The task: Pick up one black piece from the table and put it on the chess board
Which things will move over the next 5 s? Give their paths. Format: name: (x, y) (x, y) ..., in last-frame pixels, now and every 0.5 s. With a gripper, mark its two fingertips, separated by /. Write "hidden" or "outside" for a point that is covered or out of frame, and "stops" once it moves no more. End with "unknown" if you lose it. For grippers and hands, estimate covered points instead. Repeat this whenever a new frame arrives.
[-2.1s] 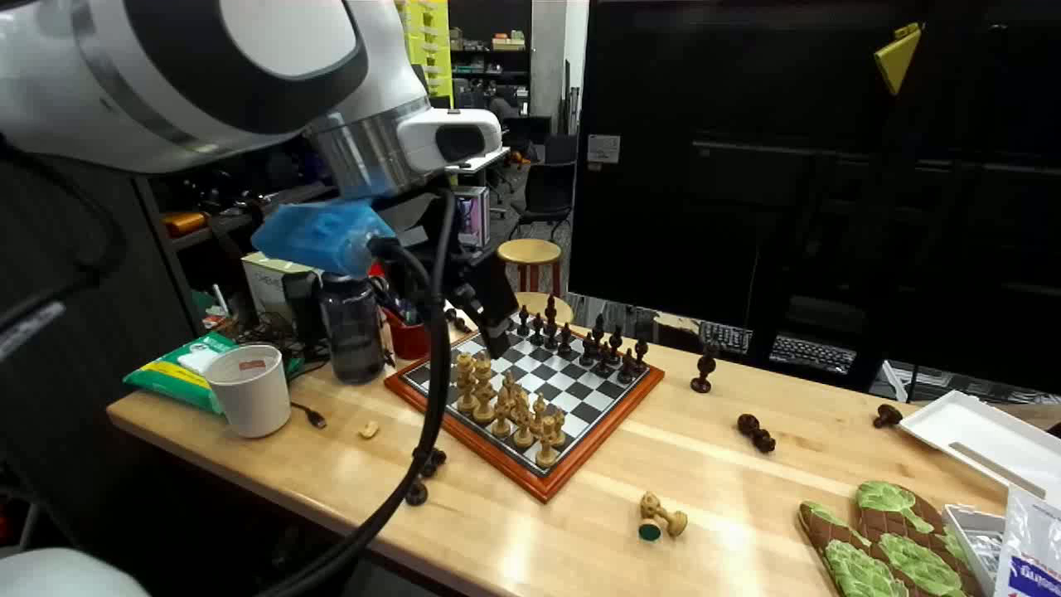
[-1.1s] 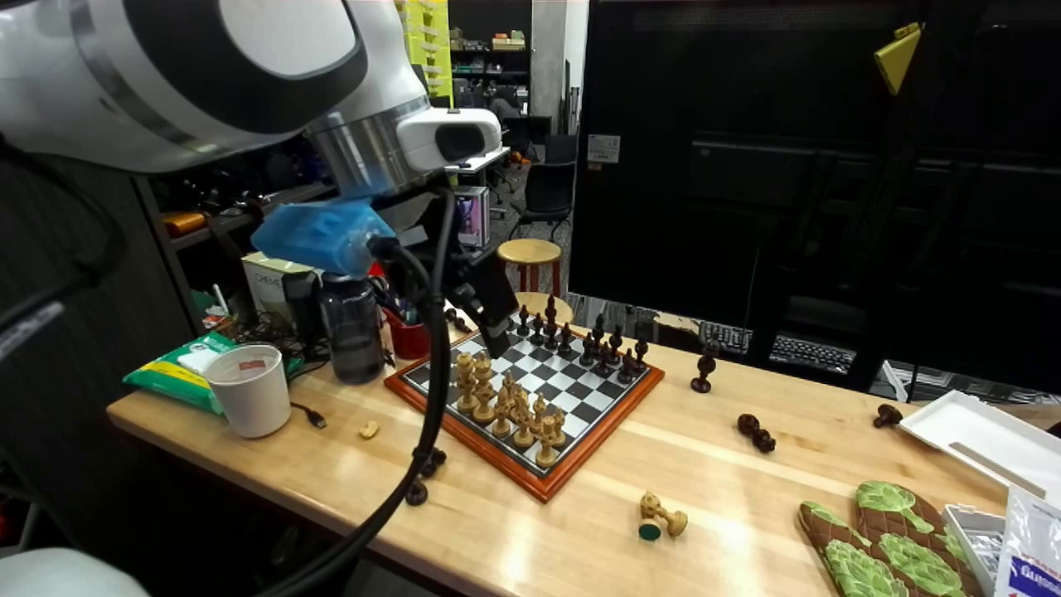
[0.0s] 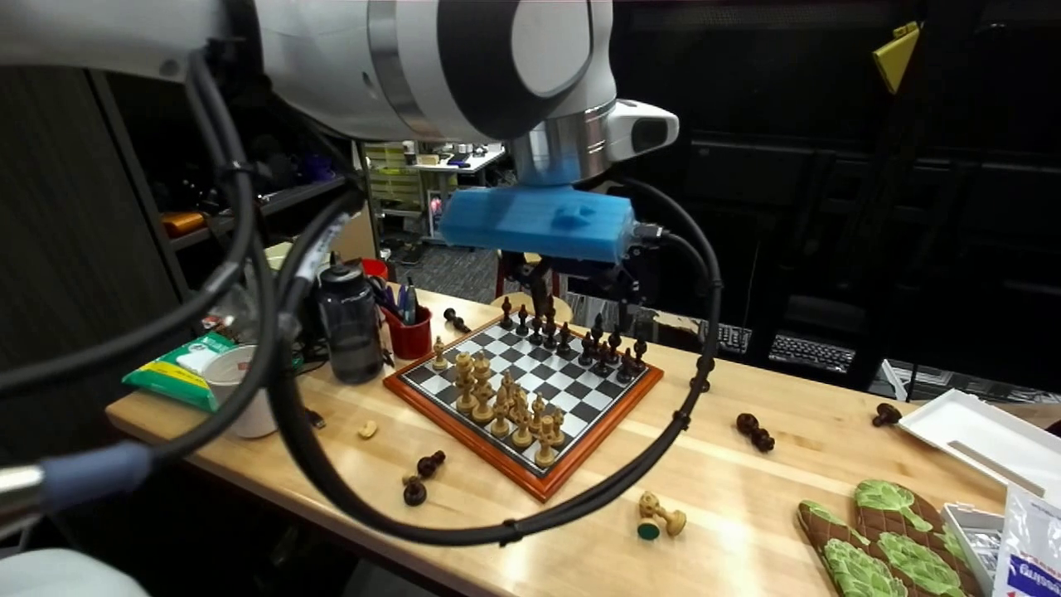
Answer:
gripper: (625, 330)/(548, 316) (631, 328)/(555, 314) (692, 316)/(619, 303) (714, 303)/(644, 292) (716, 307)/(647, 296) (717, 335)/(658, 322) (740, 334)/(683, 322) (743, 327)/(687, 316) (738, 335)/(684, 324) (735, 347)/(684, 337) (734, 349)/(687, 342)

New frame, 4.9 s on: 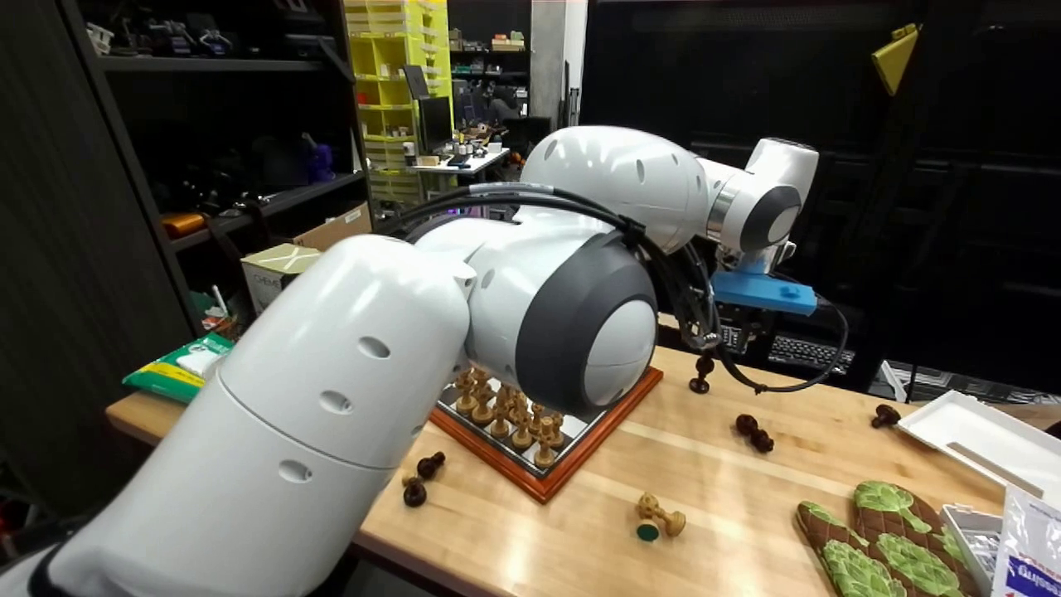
black chess piece: (705, 370) (705, 370) (702, 355) (692, 318) (675, 289) (655, 272) (626, 271) (599, 273) (587, 286) (577, 297) (573, 298)
gripper: (736, 348)/(686, 340) (722, 354)/(695, 350) (717, 342)/(701, 340) (708, 304)/(692, 304) (684, 265)/(669, 269) (664, 246)/(650, 250) (635, 245)/(622, 249) (607, 249)/(596, 252) (598, 265)/(587, 268) (590, 277)/(579, 279) (584, 280)/(573, 281)

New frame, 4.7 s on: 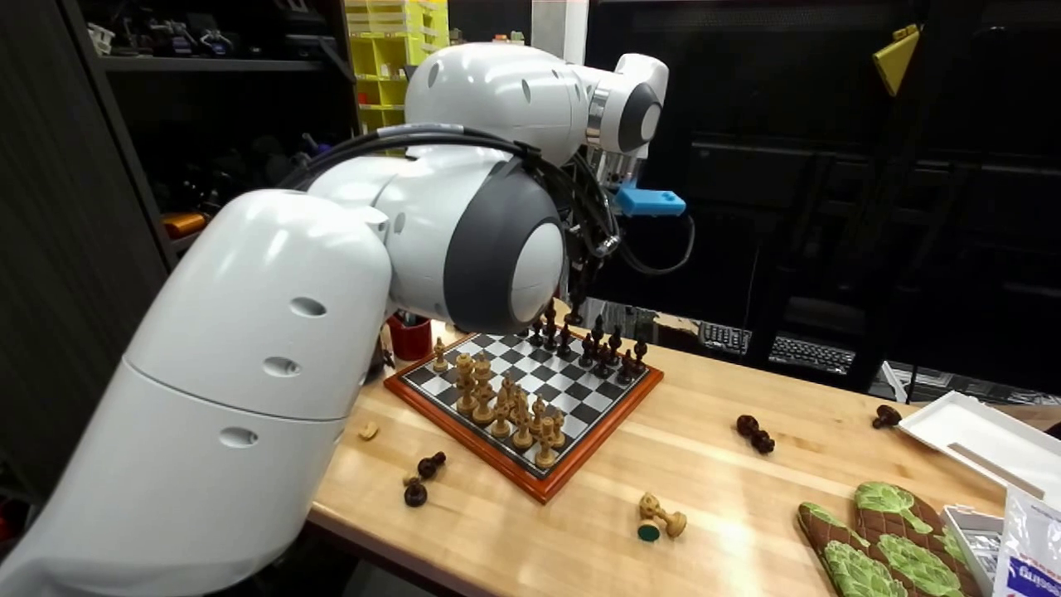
black chess piece: (574, 300) (572, 297) (576, 298) (581, 299) (585, 301) (585, 307) (584, 313) stops
gripper: (587, 280)/(577, 281) (583, 277)/(573, 279) (591, 274)/(581, 277) (595, 278)/(585, 281) (595, 283)/(585, 287) (594, 288)/(585, 291) (593, 294)/(584, 298) (592, 299)/(583, 302) stops

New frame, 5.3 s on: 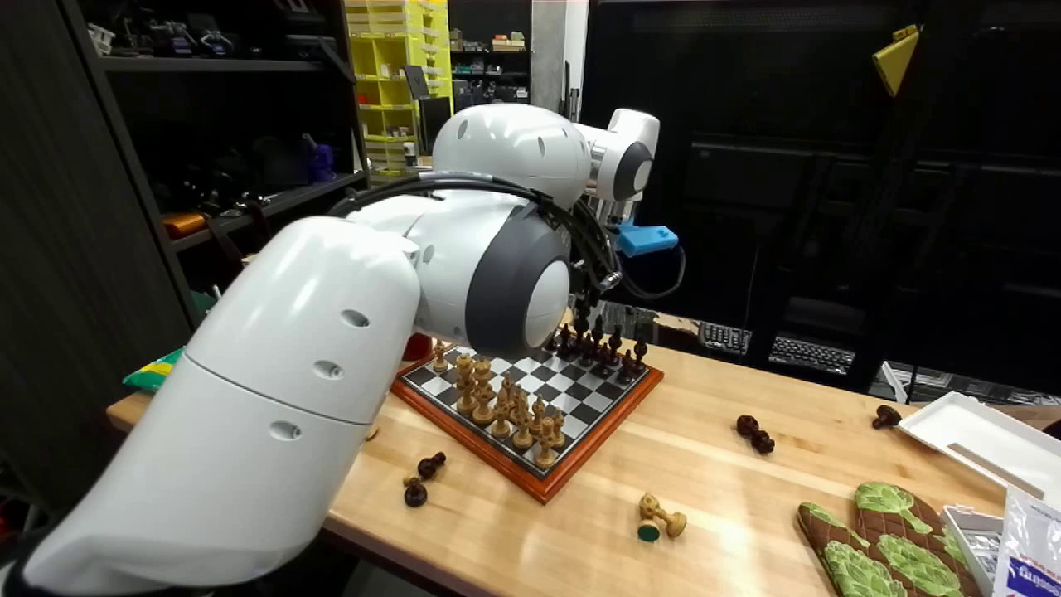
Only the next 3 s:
gripper: (591, 304)/(579, 308) (592, 303)/(578, 308) (594, 297)/(581, 301) (605, 282)/(583, 289) (619, 263)/(575, 263) (618, 273)/(570, 266) (601, 303)/(554, 290)

